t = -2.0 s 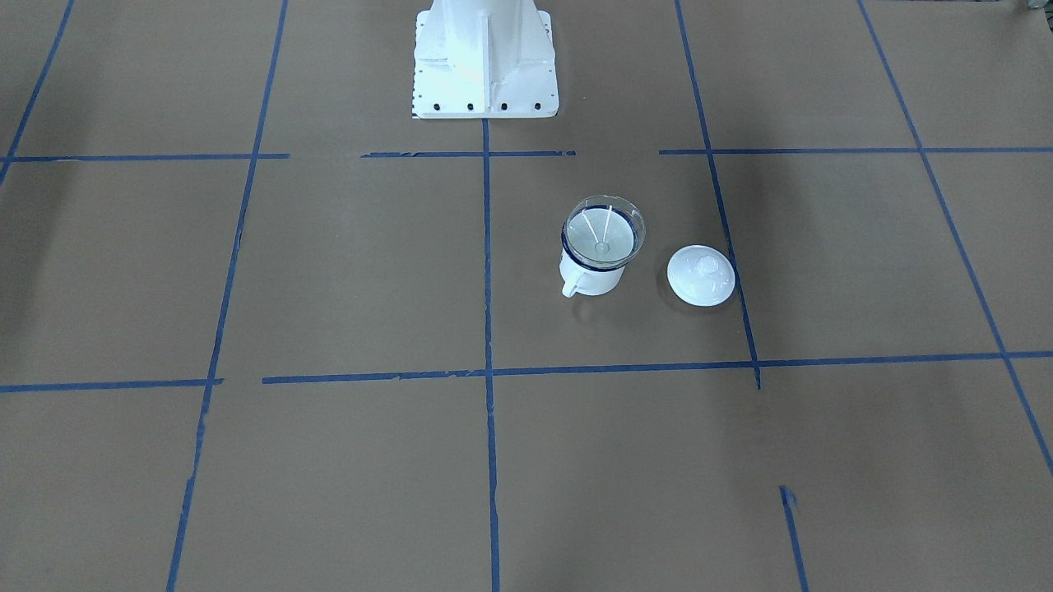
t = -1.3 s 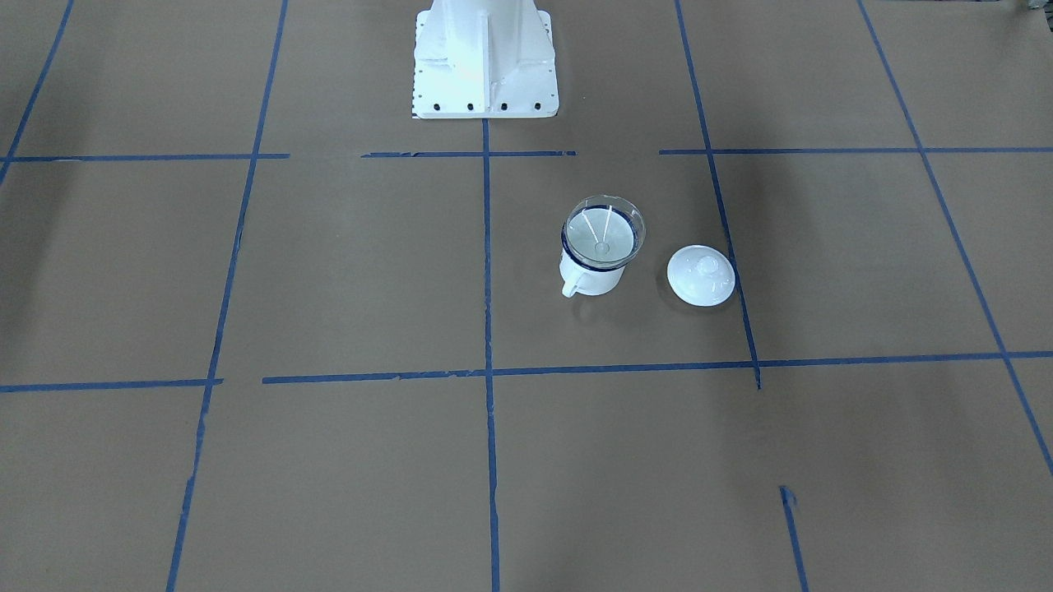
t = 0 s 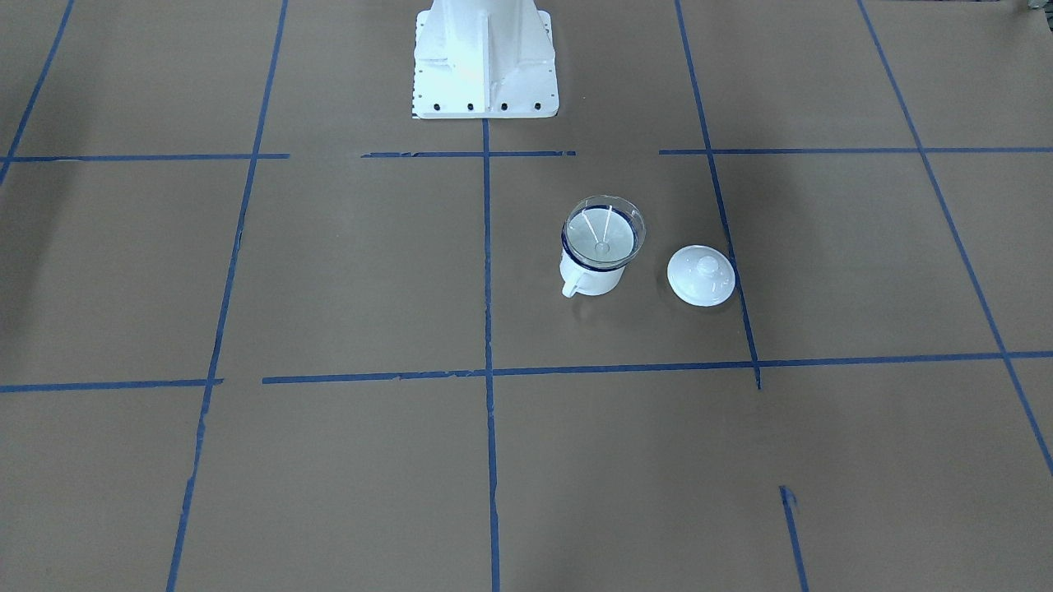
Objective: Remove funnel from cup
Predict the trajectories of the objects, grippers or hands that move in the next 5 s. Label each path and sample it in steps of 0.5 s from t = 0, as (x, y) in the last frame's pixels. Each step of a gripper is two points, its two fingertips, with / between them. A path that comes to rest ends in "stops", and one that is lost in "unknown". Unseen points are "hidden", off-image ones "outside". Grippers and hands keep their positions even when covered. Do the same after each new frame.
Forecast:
robot's left gripper: outside (1020, 218)/(948, 209) (852, 236)/(780, 224) (749, 226)/(682, 218) (685, 224)/(624, 226) (668, 232)/(622, 235) (650, 234)/(632, 235) (641, 233)/(638, 233) (640, 232)/(638, 232) (644, 229)/(642, 229) (672, 231)/(670, 231)

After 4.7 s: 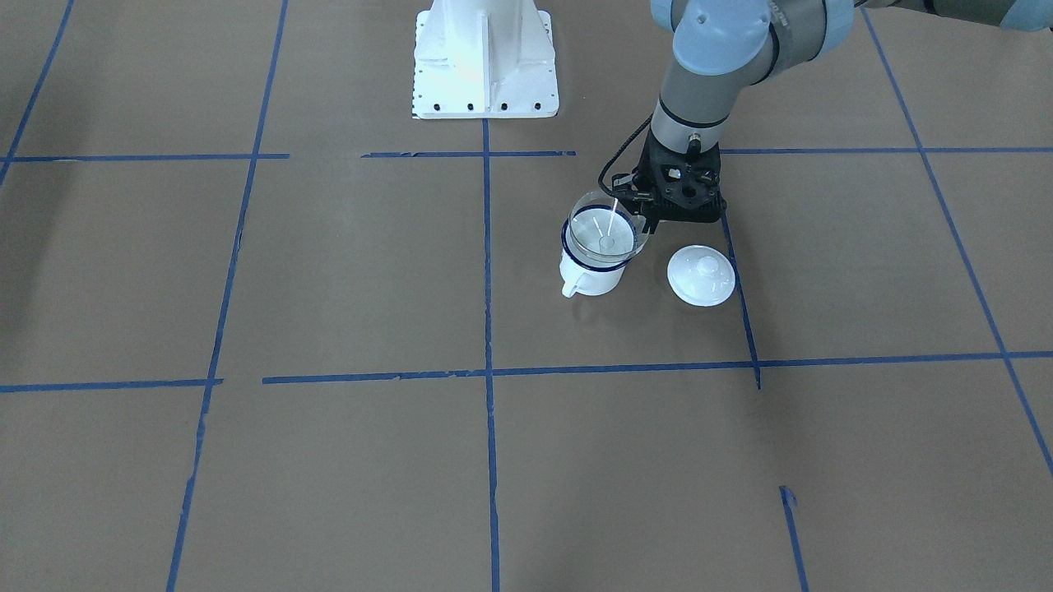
clear funnel: (607, 230) (631, 234) (655, 238) (675, 270) (687, 340) (695, 388) (701, 426) (681, 408) (678, 414) (677, 420) (683, 431)
robot's left gripper: (651, 230)/(649, 230) (694, 232)/(692, 232) (722, 234)/(719, 233) (714, 284)/(711, 283) (741, 365)/(738, 364) (769, 435)/(766, 435) (749, 421)/(746, 420) (715, 391)/(712, 391) (708, 391)/(705, 390) (718, 407)/(715, 407) (728, 426)/(725, 426)

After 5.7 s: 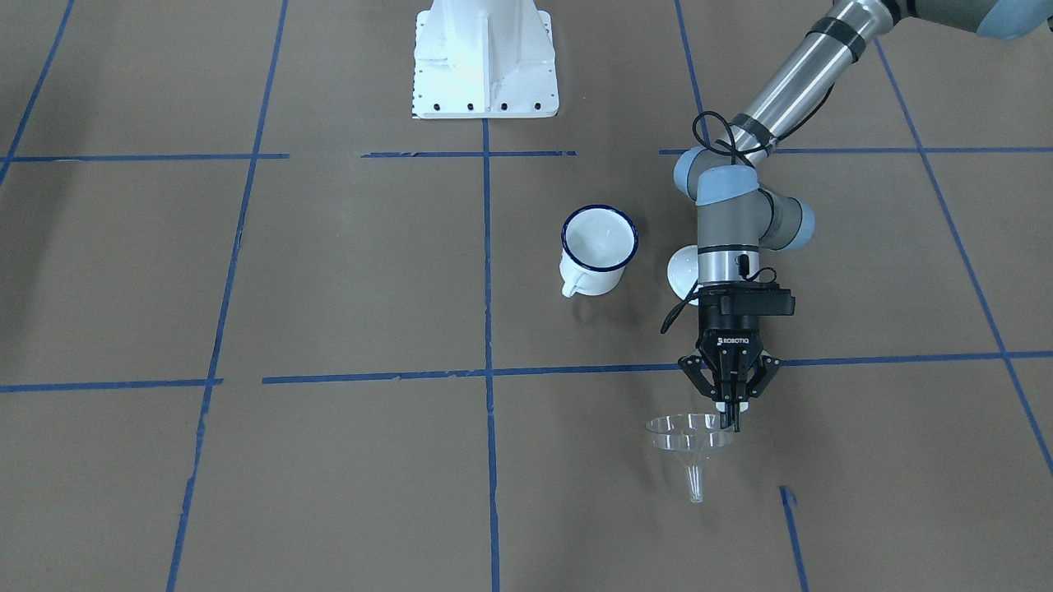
robot's left gripper: (731, 431)/(729, 431) (745, 429)/(713, 430) (757, 421)/(691, 419) (743, 394)/(672, 377) (765, 334)/(693, 314) (778, 291)/(712, 283) (780, 288)/(718, 289) (743, 273)/(687, 277) (738, 268)/(685, 272) (725, 268)/(683, 272) (716, 271)/(689, 273)

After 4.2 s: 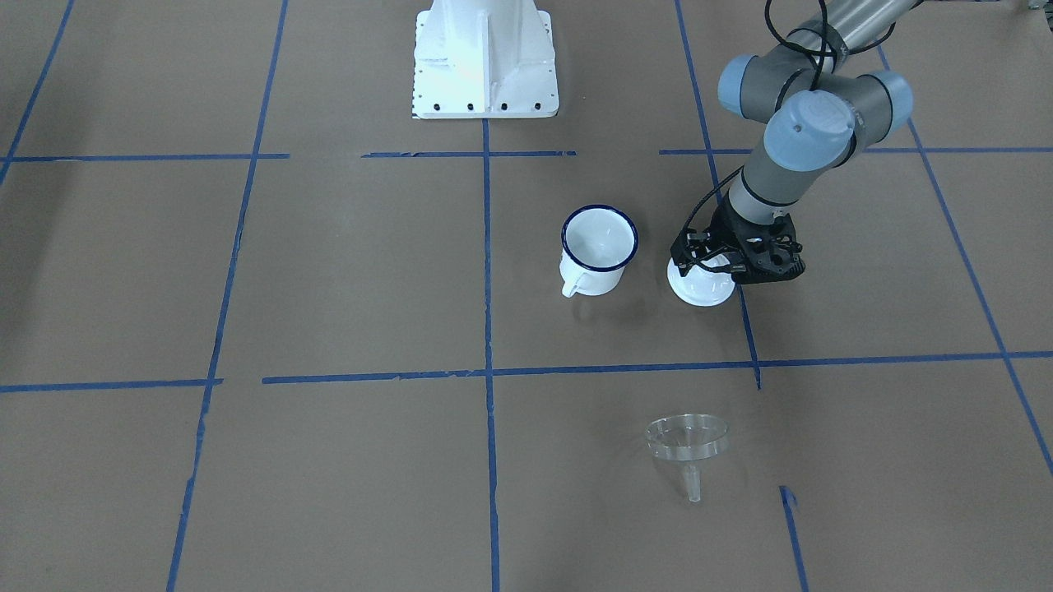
white round lid: (701, 275) (699, 275) (697, 276) (697, 269) (697, 260) (695, 238) (691, 212) (687, 186) (662, 196) (634, 215) (605, 234)
robot's left gripper: (733, 267)/(683, 272) (721, 269)/(685, 272) (716, 271)/(690, 273) (712, 270)/(692, 272) (711, 261)/(690, 262) (733, 230)/(711, 232) (754, 193)/(728, 195) (669, 171)/(644, 173) (629, 192)/(605, 195) (620, 223)/(597, 225) (623, 228)/(600, 230)

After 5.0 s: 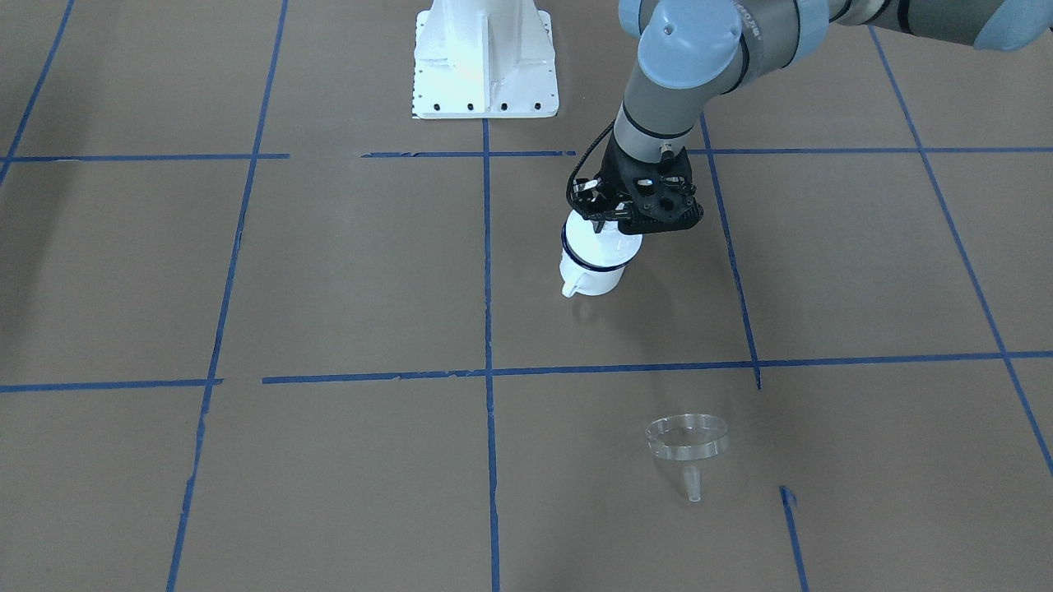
robot's left gripper: (623, 228)/(600, 230) (622, 227)/(600, 230) (621, 227)/(598, 229) (618, 228)/(595, 230) (615, 228)/(592, 230) (616, 228)/(593, 230) (619, 228)/(597, 230) (623, 225)/(591, 228) (637, 219)/(578, 224) (645, 212)/(583, 214) (732, 226)/(662, 220)

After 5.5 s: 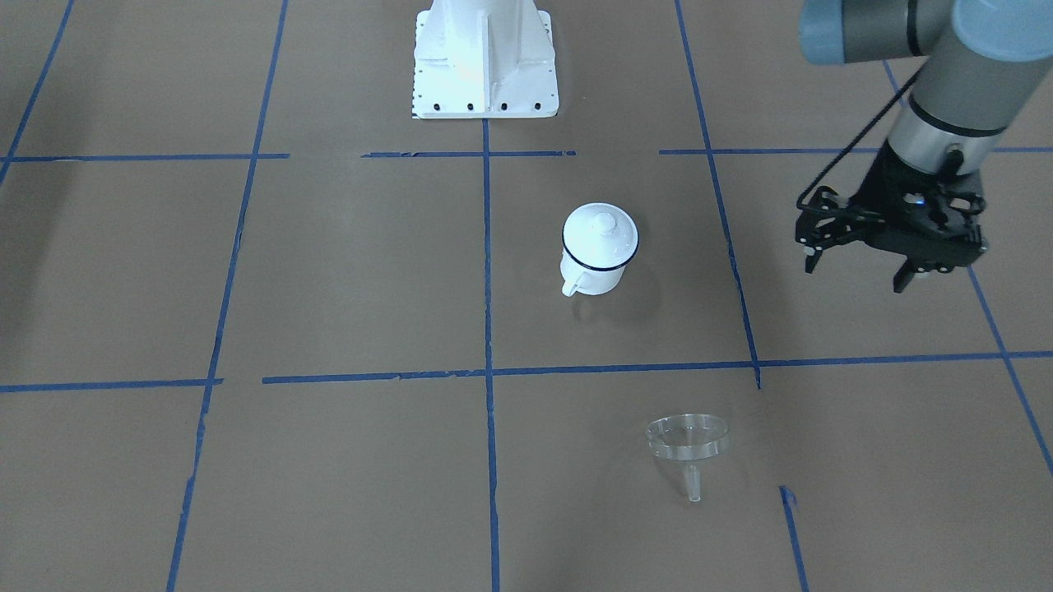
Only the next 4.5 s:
robot's left gripper: (883, 285)/(803, 267) (1043, 303)/(964, 284) outside outside outside outside outside stops

